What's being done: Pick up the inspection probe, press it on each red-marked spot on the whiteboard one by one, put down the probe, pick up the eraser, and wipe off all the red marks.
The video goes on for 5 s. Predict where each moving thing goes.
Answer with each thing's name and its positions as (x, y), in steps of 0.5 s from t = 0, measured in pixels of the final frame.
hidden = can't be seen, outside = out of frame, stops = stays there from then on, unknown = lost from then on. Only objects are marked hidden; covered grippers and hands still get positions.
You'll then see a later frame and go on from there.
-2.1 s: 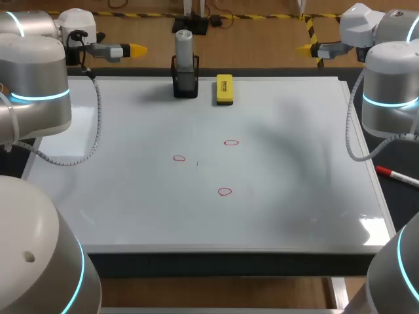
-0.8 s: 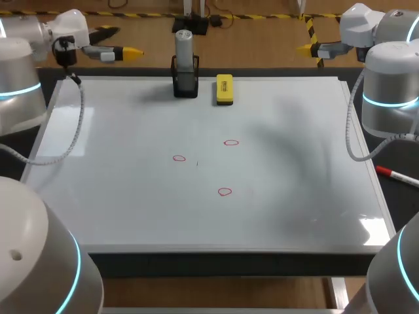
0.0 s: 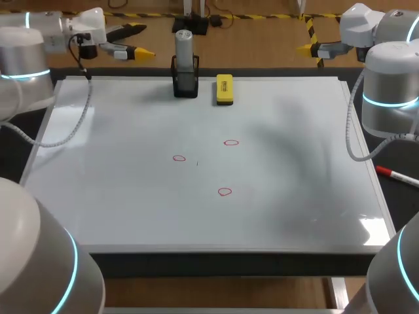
gray inspection probe: (185, 62) (185, 62) (185, 62) (185, 62) (185, 62) (185, 63) (184, 59) (183, 48) (181, 34) (170, 24) (144, 28)
robot's left gripper: (149, 38) (163, 39) (176, 41) (187, 43) (193, 44) (192, 44) (190, 41) (191, 27) (188, 12) outside (148, 4)

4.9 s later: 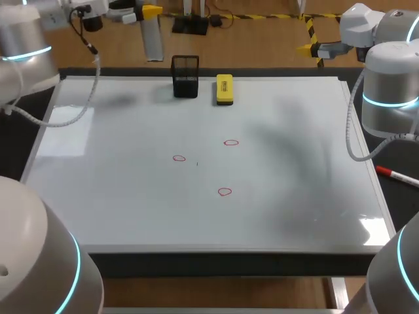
gray inspection probe: (151, 26) (120, 37) (103, 52) (96, 58) (94, 60) stops
robot's left gripper: (154, 1) (123, 14) (106, 28) (98, 35) (95, 37) stops
robot's right gripper: (317, 35) (317, 35) (317, 35) (317, 35) (317, 35) (308, 38) (287, 42) (265, 50) (260, 50) (256, 55) (244, 66)

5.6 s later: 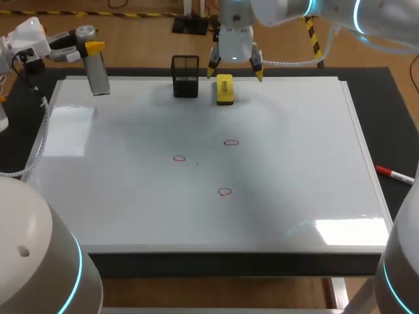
gray inspection probe: (93, 61) (93, 61) (93, 61) (93, 61) (93, 61) (93, 61) (93, 61) (93, 61) (93, 61) (93, 61) (111, 73)
yellow whiteboard eraser: (225, 90) (225, 90) (225, 90) (227, 89) (240, 85) (253, 80) (277, 92) (299, 104) (309, 110) stops
robot's left gripper: (95, 37) (95, 37) (95, 37) (95, 37) (95, 37) (95, 37) (95, 37) (95, 37) (95, 37) (95, 37) (103, 42)
robot's right gripper: (235, 80) (232, 85) (232, 88) (232, 88) (235, 83) (254, 78) (278, 87) (302, 103) (313, 110) stops

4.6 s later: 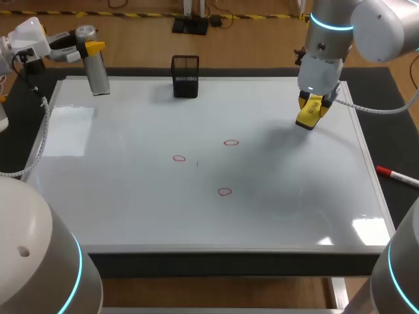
gray inspection probe: (93, 61) (116, 76) (138, 92) (157, 105) (167, 114) (170, 120) (172, 124) (173, 127) stops
robot's left gripper: (95, 37) (107, 46) (138, 66) (162, 81) (171, 92) (178, 99) (179, 103) (180, 107) stops

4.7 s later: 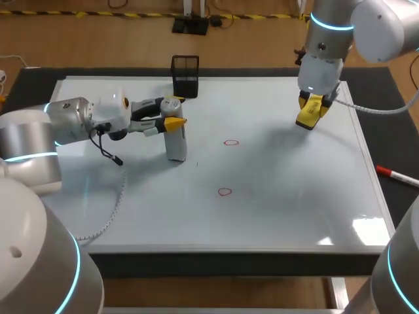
gray inspection probe: (174, 129) (174, 129) (158, 114) (132, 92) (113, 80) (103, 78) stops
yellow whiteboard eraser: (312, 112) (312, 112) (312, 112) (312, 112) (312, 112) (312, 112) (291, 119) (266, 127) (224, 136) (181, 145) (164, 149)
robot's left gripper: (179, 109) (179, 109) (164, 91) (136, 68) (115, 56) (106, 56) stops
robot's right gripper: (314, 110) (314, 110) (314, 110) (314, 110) (314, 110) (314, 110) (303, 110) (269, 123) (223, 131) (181, 140) (164, 145)

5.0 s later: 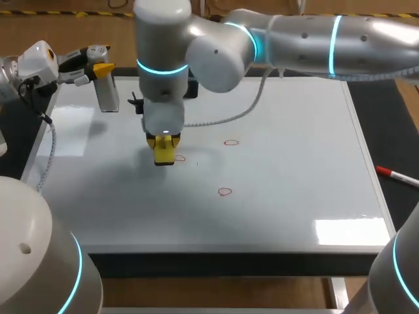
gray inspection probe: (103, 78) (103, 78) (103, 78) (103, 78) (103, 78) (103, 78) (103, 78) (103, 78) (103, 78) (114, 77) (141, 81)
yellow whiteboard eraser: (164, 149) (164, 155) (167, 158) (179, 156) (190, 155) (211, 137) (252, 134) (292, 135) (307, 135) stops
robot's left gripper: (106, 56) (106, 56) (106, 56) (106, 56) (106, 56) (106, 56) (106, 56) (106, 56) (106, 56) (115, 55) (143, 57)
robot's right gripper: (164, 145) (165, 151) (168, 154) (180, 153) (190, 150) (212, 133) (255, 130) (298, 130) (311, 133) stops

